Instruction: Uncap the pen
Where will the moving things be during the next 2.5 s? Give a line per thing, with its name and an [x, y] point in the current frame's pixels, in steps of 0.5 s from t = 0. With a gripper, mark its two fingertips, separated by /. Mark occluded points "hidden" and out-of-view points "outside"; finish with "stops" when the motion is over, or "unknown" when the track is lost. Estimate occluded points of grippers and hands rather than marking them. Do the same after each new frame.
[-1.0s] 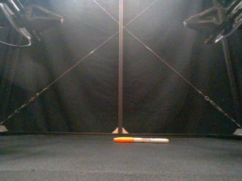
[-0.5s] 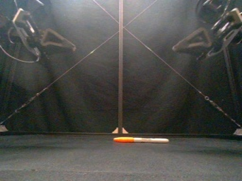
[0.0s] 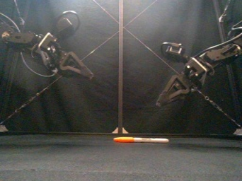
white marker pen with orange cap: [141, 140] [141, 140] [138, 131] [134, 123] [131, 117] [127, 111]
robot's left gripper: [87, 77]/[85, 72] [95, 88]/[93, 82] [95, 93]/[93, 88] [101, 101]/[99, 98] [101, 106]/[99, 103] [102, 107]/[100, 106]
robot's right gripper: [157, 100]/[156, 105] [151, 130]/[150, 130] [149, 126]/[149, 127] [142, 102]/[141, 104] [141, 100]/[141, 102] [137, 99]/[137, 100]

